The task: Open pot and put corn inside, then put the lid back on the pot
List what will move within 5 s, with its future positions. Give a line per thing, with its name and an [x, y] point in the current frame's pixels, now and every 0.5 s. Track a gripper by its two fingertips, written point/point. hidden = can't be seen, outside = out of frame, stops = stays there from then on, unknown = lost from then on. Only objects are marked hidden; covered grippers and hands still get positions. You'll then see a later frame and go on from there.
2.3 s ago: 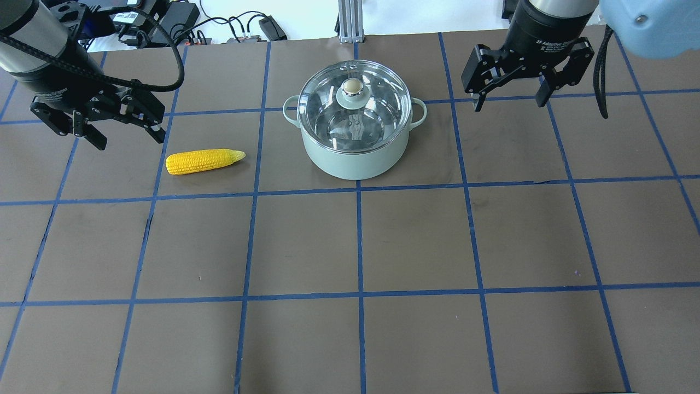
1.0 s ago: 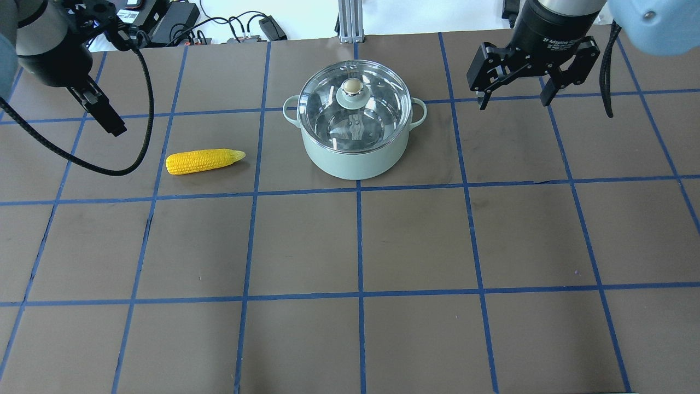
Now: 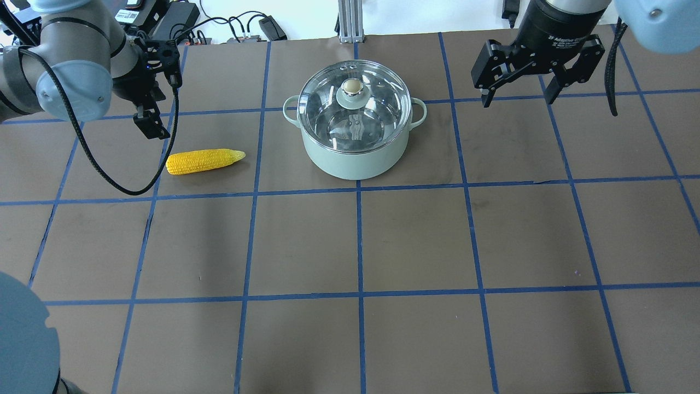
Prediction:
yellow corn cob: [203, 161] [203, 161] [203, 161] [203, 161] [203, 160] [189, 147] [169, 123] [158, 101] [155, 95] stops
robot's left gripper: [162, 102]/[166, 136] [178, 123]/[179, 155] [190, 140]/[190, 170] [195, 145]/[195, 174] [197, 151]/[195, 171] [186, 146]/[184, 161] [161, 117]/[160, 133] [149, 94]/[148, 109] [144, 87]/[144, 102] stops
robot's right gripper: [487, 103]/[545, 100] [488, 102]/[546, 100] [488, 102]/[546, 99] [488, 102]/[546, 100] [484, 101]/[542, 100] [457, 81]/[510, 81] [391, 72]/[439, 76] [349, 75]/[393, 82] [336, 73]/[378, 82] [334, 81]/[375, 90] [340, 88]/[368, 93]

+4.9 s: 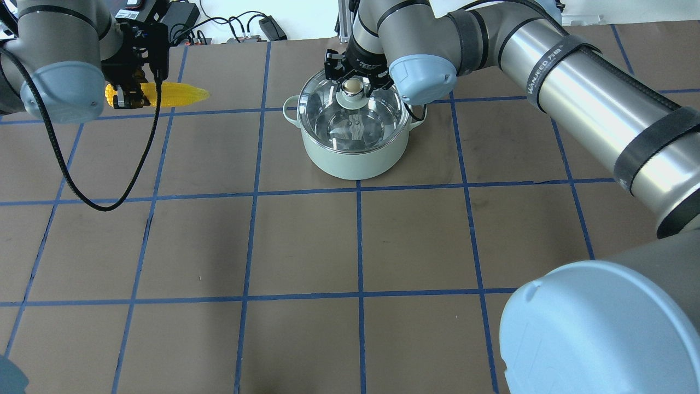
yellow corn cob: [155, 95] [156, 96] [161, 96] [184, 84] [244, 62] [306, 67] [350, 87] [356, 105] [353, 117] stops
glass pot lid: [354, 105] [353, 105] [379, 96] [457, 89] [527, 97] [544, 102] [546, 104] [546, 105] [538, 104] [497, 93] [427, 81]
robot's left gripper: [146, 89]/[146, 104] [148, 91]/[147, 105] [150, 92]/[149, 106] [170, 79]/[170, 94] [224, 53]/[225, 70] [295, 61]/[296, 76] [333, 80]/[334, 95] [342, 81]/[343, 105] [330, 53]/[333, 98] [224, 21]/[236, 70] [181, 9]/[202, 58]
robot's right gripper: [340, 88]/[368, 93] [342, 88]/[364, 92] [357, 76]/[381, 80] [451, 63]/[478, 65] [515, 73]/[543, 75] [531, 76]/[558, 78] [532, 79]/[559, 80] [532, 79]/[559, 81] [530, 81]/[557, 82] [486, 67]/[513, 69] [409, 57]/[435, 60]

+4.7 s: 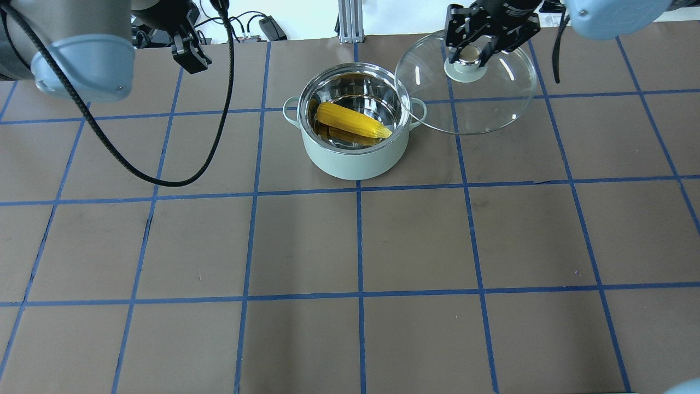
glass pot lid: [466, 83] [392, 80] [370, 85] [353, 90] [348, 96] [350, 106] [351, 107] stops
robot's left gripper: [191, 11]/[206, 62] [181, 13]/[212, 56] [183, 48]/[228, 65] [188, 111]/[236, 107] [178, 135]/[227, 124] [178, 133]/[228, 123] [170, 127]/[222, 117] [172, 129]/[223, 119] [175, 136]/[225, 126] [178, 145]/[228, 136] [177, 147]/[227, 136]
robot's right gripper: [452, 59]/[478, 61] [382, 57]/[407, 62] [361, 61]/[385, 69] [344, 67]/[366, 76] [339, 75]/[361, 83] [340, 88]/[362, 95] [342, 86]/[363, 94] stops

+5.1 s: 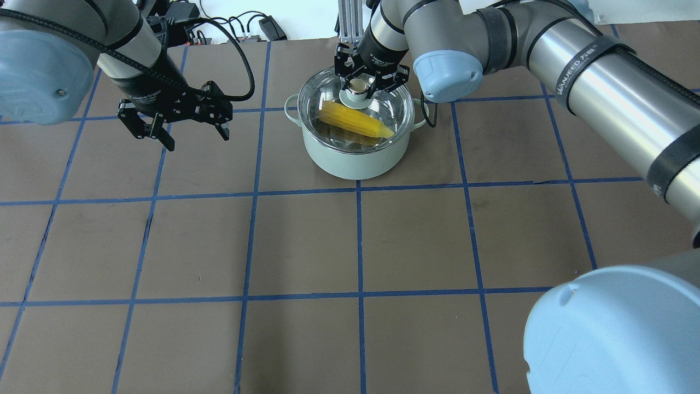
robot's left gripper: [176, 147]/[226, 137] [177, 146]/[226, 135] [179, 145]/[229, 135] [183, 144]/[232, 133] [179, 140]/[229, 130] [178, 140]/[229, 129] [178, 140]/[230, 129] [172, 139]/[225, 128] [157, 135]/[212, 128] stops
robot's right gripper: [346, 87]/[368, 94] [346, 88]/[368, 95] [346, 84]/[368, 91] [345, 84]/[367, 92] [344, 85]/[368, 93] [342, 82]/[372, 93] [363, 68]/[405, 80] [462, 73]/[512, 77] [497, 89]/[555, 93] [487, 91]/[546, 94] [498, 94]/[559, 95]

